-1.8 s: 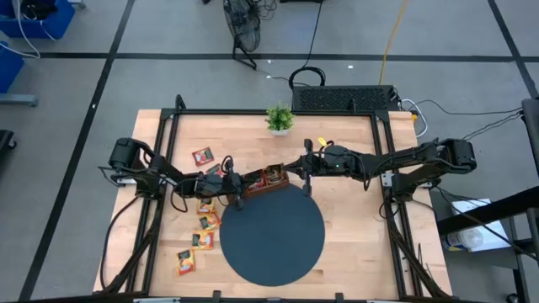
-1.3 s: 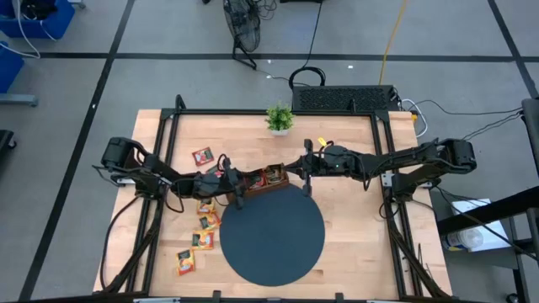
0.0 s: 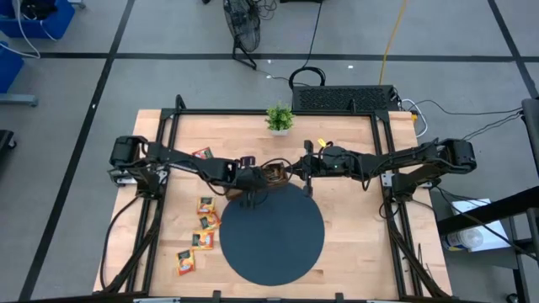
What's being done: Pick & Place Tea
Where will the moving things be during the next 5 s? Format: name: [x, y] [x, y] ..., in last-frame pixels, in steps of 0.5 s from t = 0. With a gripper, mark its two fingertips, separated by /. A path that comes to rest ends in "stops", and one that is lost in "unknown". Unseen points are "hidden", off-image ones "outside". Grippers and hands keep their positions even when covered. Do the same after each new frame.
robot's left gripper: [260, 184]/[260, 184] [257, 188]/[257, 188] [257, 184]/[257, 184] [263, 184]/[263, 184] [237, 162]/[237, 163] [199, 160]/[208, 168] [194, 154]/[204, 164] [192, 158]/[202, 167] [196, 164]/[201, 168] [201, 157]/[201, 158] [194, 146]/[204, 154]

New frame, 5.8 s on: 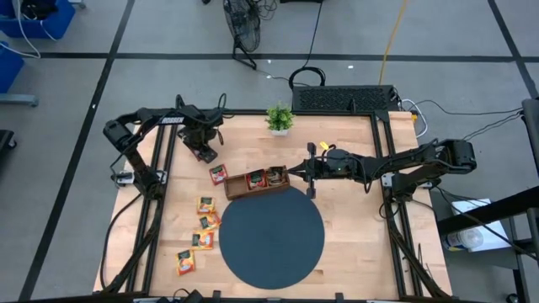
red tea packet: [200, 153] hidden hidden [253, 171] [254, 170] [253, 167] [256, 169] [266, 178] hidden hidden [263, 180]
robot's left gripper: [193, 154]/[200, 161] [201, 151]/[202, 152] [247, 157]/[247, 160] [254, 163]/[254, 165] [256, 163]/[256, 166] [254, 158]/[255, 163] [268, 159]/[270, 172] [283, 173]/[282, 189] [278, 177]/[278, 185] [279, 179]/[278, 181] [265, 177]/[265, 177]
robot's right gripper: [286, 170]/[286, 170] [286, 169]/[286, 169] [274, 165]/[274, 162] [260, 178]/[260, 167] [260, 172]/[260, 166] [263, 168]/[263, 168] [282, 177]/[282, 177] [282, 181]/[282, 180] [282, 181]/[282, 181] [282, 181]/[282, 181] [286, 183]/[286, 183]

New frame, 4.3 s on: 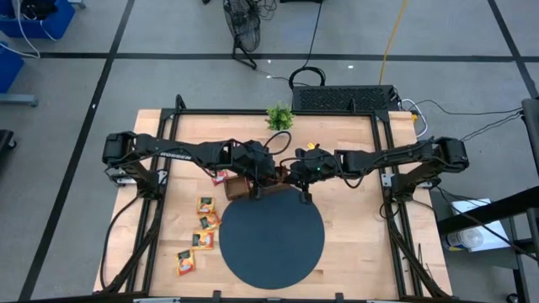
robot's left gripper: [278, 179]/[278, 183] [271, 176]/[271, 176] [263, 177]/[263, 177] [256, 178]/[256, 178] [262, 183]/[262, 183] [261, 181]/[262, 187] [242, 164]/[246, 172] [220, 173]/[225, 180] [217, 178]/[222, 188] [219, 184]/[221, 187] [214, 176]/[214, 176]

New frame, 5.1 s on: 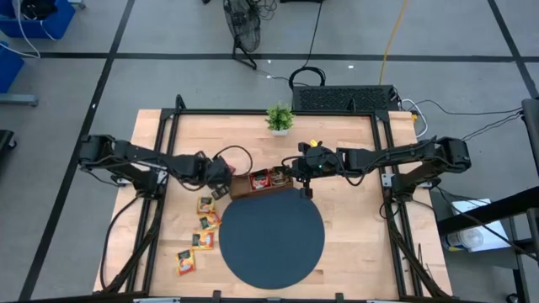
red tea packet: [227, 172] [226, 169] [225, 167] [222, 166] [223, 167] [247, 170] [258, 175] stops
robot's left gripper: [216, 173]/[217, 175] [218, 163]/[227, 173] [208, 169]/[216, 175] [211, 174]/[211, 174] [213, 158]/[214, 158] [242, 164]/[242, 164] [250, 169]/[250, 169] [254, 177]/[254, 177] stops
robot's right gripper: [284, 173]/[284, 173] [284, 173]/[284, 173] [284, 173]/[284, 173] [284, 173]/[284, 173] [281, 171]/[281, 171] [282, 171]/[282, 171] [284, 167]/[284, 167] [284, 168]/[284, 168] [283, 170]/[283, 170] [273, 181]/[273, 173] [265, 186]/[265, 179]

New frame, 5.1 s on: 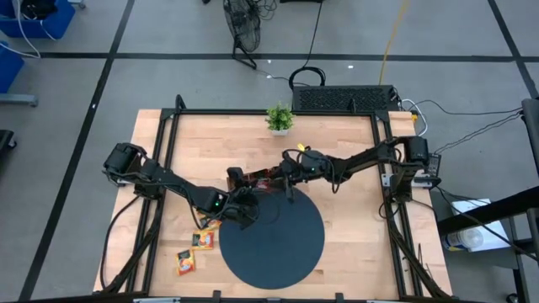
robot's left gripper: [258, 179]/[258, 179] [260, 182]/[261, 184] [253, 183]/[255, 187] [252, 181]/[253, 185] [252, 179]/[253, 183] [252, 179]/[254, 183] [251, 179]/[253, 183] [248, 179]/[250, 183] [215, 207]/[216, 211] [198, 209]/[201, 218] [191, 204]/[194, 214]
robot's right gripper: [265, 184]/[264, 178] [261, 182]/[261, 182] [267, 184]/[267, 184] [264, 183]/[264, 183] [265, 184]/[265, 184] [262, 185]/[262, 185] [261, 187]/[260, 182] [263, 192]/[262, 180] [290, 189]/[290, 177] [298, 180]/[300, 168] [298, 172]/[301, 160]

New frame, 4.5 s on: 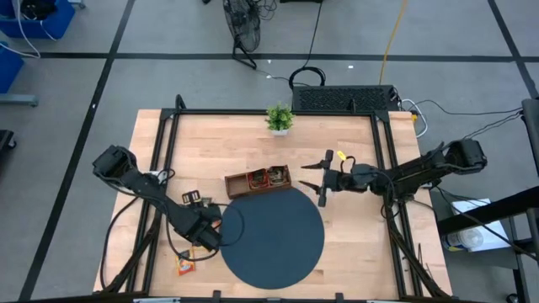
yellow tea packet: [205, 205] [205, 205] [205, 205] [205, 205] [205, 205] [205, 204] [227, 176] hidden hidden hidden hidden
robot's left gripper: [198, 209]/[201, 218] [191, 204]/[194, 214] [195, 205]/[197, 215] [198, 205]/[200, 215] [203, 206]/[204, 216] [201, 211]/[201, 212] [223, 182]/[223, 182] [233, 177]/[233, 177] [237, 181]/[237, 183] [236, 181]/[238, 188] [235, 173]/[237, 185]
robot's right gripper: [298, 180]/[300, 168] [298, 172]/[301, 160] [298, 168]/[301, 157] [299, 166]/[302, 155] [299, 166]/[302, 155] [299, 166]/[302, 155] [299, 161]/[303, 151] [300, 163]/[304, 153] stops

